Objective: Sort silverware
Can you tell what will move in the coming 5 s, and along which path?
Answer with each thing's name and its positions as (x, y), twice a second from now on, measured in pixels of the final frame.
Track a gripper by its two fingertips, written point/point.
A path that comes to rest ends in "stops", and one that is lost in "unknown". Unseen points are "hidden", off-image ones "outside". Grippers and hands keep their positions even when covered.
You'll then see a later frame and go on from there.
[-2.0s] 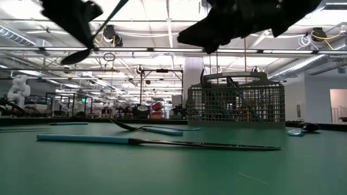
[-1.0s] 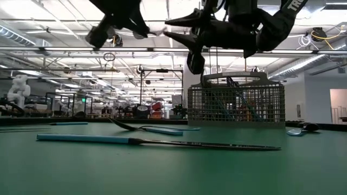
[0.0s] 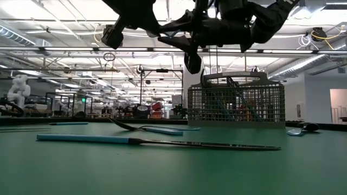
blue-handled spoon: (166, 32) (164, 39) (164, 42) (190, 28) (227, 41) (242, 55) (244, 62) (246, 69) (249, 80) (250, 92) (248, 96)
robot's left gripper: (161, 33)/(161, 33) (164, 33)/(162, 36) (154, 33)/(148, 43) (118, 40)/(114, 46) (105, 46)/(103, 48) (109, 33)/(106, 30) (108, 35)/(104, 32) (107, 34)/(103, 31) stops
robot's right gripper: (158, 30)/(158, 38) (157, 35)/(157, 36) (160, 37)/(160, 37) (186, 26)/(186, 26) (222, 39)/(222, 39) (237, 52)/(237, 52) (241, 62)/(241, 62) (243, 69)/(243, 69) (245, 73)/(245, 73) (244, 74)/(247, 74) (238, 60)/(243, 60)

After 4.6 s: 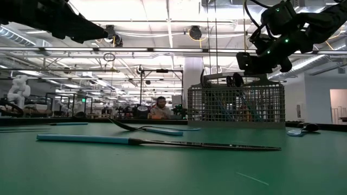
blue-handled spoon: (303, 129) (303, 129) (303, 129) (303, 129) (303, 129) (303, 129) (303, 129) (304, 130) (310, 130) (291, 111) (251, 75)
robot's left gripper: (107, 34)/(103, 31) (107, 32)/(102, 29) (106, 27)/(100, 21) (106, 27)/(100, 21) (105, 30)/(99, 24) (104, 34)/(98, 28) (103, 40)/(96, 35) stops
robot's right gripper: (244, 74)/(247, 74) (236, 54)/(240, 55) (226, 23)/(229, 27) (209, 35)/(211, 40) (250, 90)/(256, 92) (295, 114)/(304, 114) (297, 123)/(308, 123) (303, 133)/(314, 133) (308, 136)/(316, 136) (293, 124)/(294, 124) (230, 59)/(230, 59)

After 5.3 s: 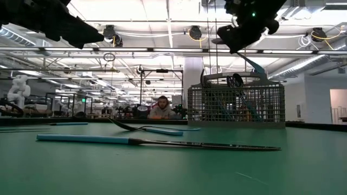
blue-handled spoon: (239, 55) (232, 41) (229, 46) (235, 55) (240, 62) (242, 67) (242, 74) (242, 82) (241, 88) (241, 92) (245, 96)
robot's right gripper: (232, 53)/(232, 53) (226, 41)/(226, 41) (223, 45)/(223, 45) (234, 57)/(234, 57) (235, 60)/(236, 60) (238, 62)/(238, 62) (236, 61)/(240, 60) (236, 70)/(241, 69) (240, 67)/(244, 67) (244, 71)/(247, 72) (226, 50)/(228, 54)

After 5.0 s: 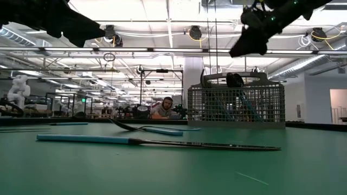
blue-handled spoon: (152, 127) (152, 127) (152, 127) (152, 127) (152, 127) (152, 127) (154, 127) (157, 101) (183, 57) (214, 32) (234, 43)
robot's right gripper: (228, 53)/(230, 56) (205, 33)/(206, 38) (164, 56)/(166, 60) (150, 105)/(153, 105) (148, 120)/(150, 119) (150, 127)/(151, 126) (154, 137)/(154, 137) (151, 105)/(151, 105) (165, 62)/(165, 62) (214, 25)/(214, 25) (230, 40)/(230, 40)

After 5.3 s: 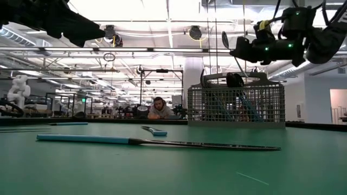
blue-handled spoon: (234, 55) (236, 62) (246, 60) (255, 58) (249, 64) (242, 70) (243, 95) stops
robot's right gripper: (230, 53)/(230, 53) (232, 59)/(232, 59) (237, 65)/(237, 65) (251, 56)/(251, 56) (239, 62)/(239, 62) (237, 66)/(238, 66) (236, 65)/(239, 66) (239, 48)/(246, 51) (225, 36)/(229, 39) (190, 45)/(195, 47) (157, 63)/(163, 66)

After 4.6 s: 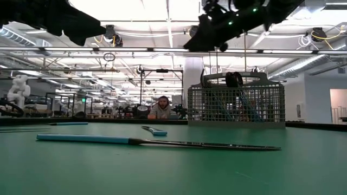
blue-handled knife: (154, 131) (154, 131) (154, 131) (154, 131) (154, 131) (155, 131) (158, 131) (166, 131) stops
robot's right gripper: (183, 47)/(188, 50) (148, 59)/(153, 63) (127, 78)/(135, 83) (139, 108)/(148, 110) (142, 121)/(152, 121) (152, 139)/(161, 138) (157, 138)/(158, 138) (161, 113)/(161, 113) (158, 104)/(158, 104) (154, 112)/(164, 111) (157, 122)/(168, 120)

